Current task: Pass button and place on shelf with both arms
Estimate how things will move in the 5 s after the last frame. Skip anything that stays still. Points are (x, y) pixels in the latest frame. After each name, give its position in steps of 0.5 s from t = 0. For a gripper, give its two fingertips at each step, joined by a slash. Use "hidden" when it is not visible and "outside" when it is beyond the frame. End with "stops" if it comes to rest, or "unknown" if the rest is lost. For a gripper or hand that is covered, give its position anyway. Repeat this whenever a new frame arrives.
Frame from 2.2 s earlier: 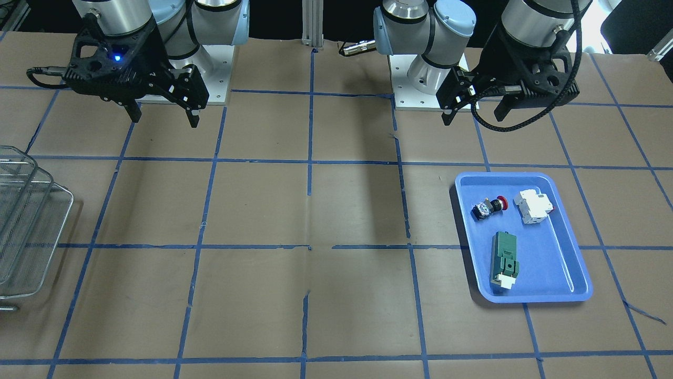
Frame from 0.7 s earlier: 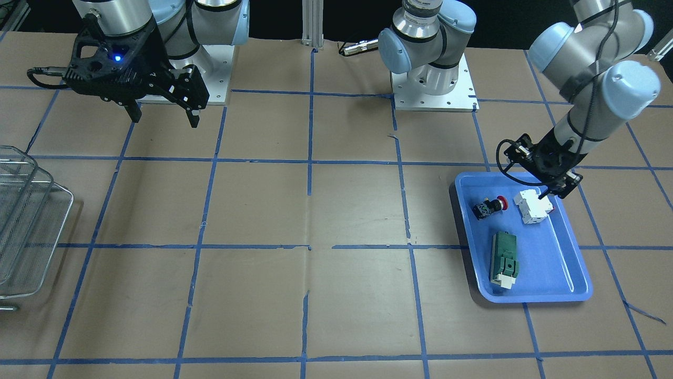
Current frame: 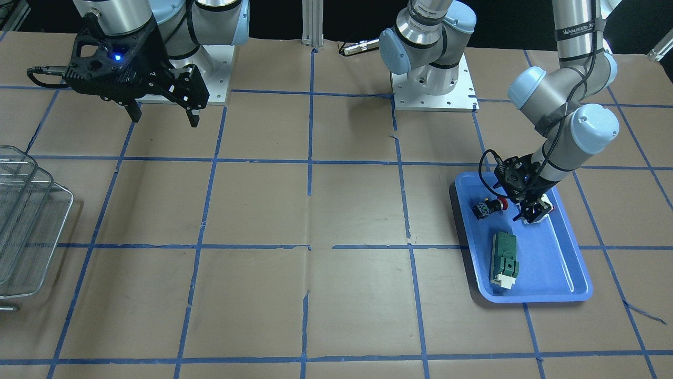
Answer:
black push button with red cap: (489, 207) (489, 207) (488, 208) (486, 208) (436, 188) (363, 159) (290, 129) (270, 127) (255, 128) (248, 126) (245, 123)
robot's left gripper: (514, 219)/(496, 189) (508, 220)/(489, 191) (500, 216)/(486, 194) (497, 215)/(490, 204) (464, 206)/(458, 193) (367, 171)/(363, 157) (301, 142)/(299, 128) (273, 148)/(270, 135) (265, 147)/(262, 134) (258, 140)/(255, 126) (254, 139)/(251, 125)
robot's right gripper: (194, 124)/(140, 120) (194, 124)/(140, 119) (194, 124)/(140, 119) (194, 124)/(140, 119) (192, 124)/(138, 119) (182, 126)/(127, 122) (128, 133)/(76, 130) (114, 123)/(82, 127) (155, 110)/(138, 126) (209, 105)/(194, 133) (246, 99)/(227, 132)

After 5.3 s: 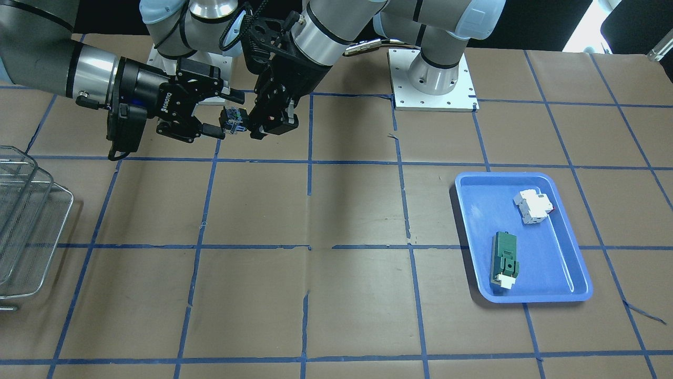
black push button with red cap: (243, 121) (243, 121) (243, 120) (213, 127) (155, 140) (114, 149) hidden hidden hidden hidden hidden
robot's left gripper: (253, 138)/(250, 124) (253, 137)/(250, 123) (253, 136)/(250, 122) (255, 139)/(248, 110) (320, 165)/(296, 125) (435, 182)/(392, 153) (488, 158)/(438, 145) (491, 145)/(441, 139) (486, 143)/(437, 138) stops
robot's right gripper: (245, 99)/(227, 133) (245, 102)/(230, 129) (243, 108)/(236, 121) (241, 108)/(234, 121) (198, 114)/(189, 126) (65, 140)/(47, 146) outside outside outside outside outside

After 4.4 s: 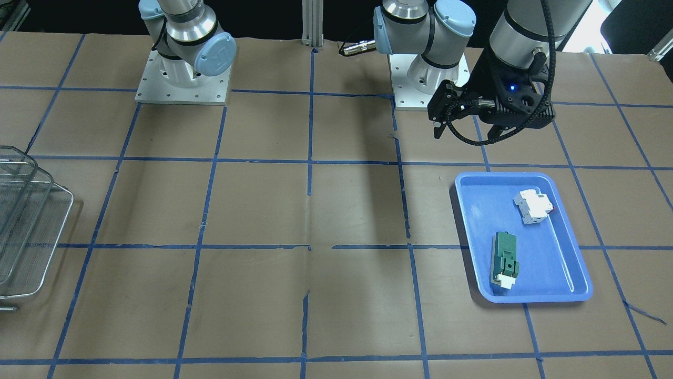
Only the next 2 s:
robot's right gripper: outside outside (74, 136)/(11, 137) (158, 126)/(102, 124) (159, 126)/(102, 122)

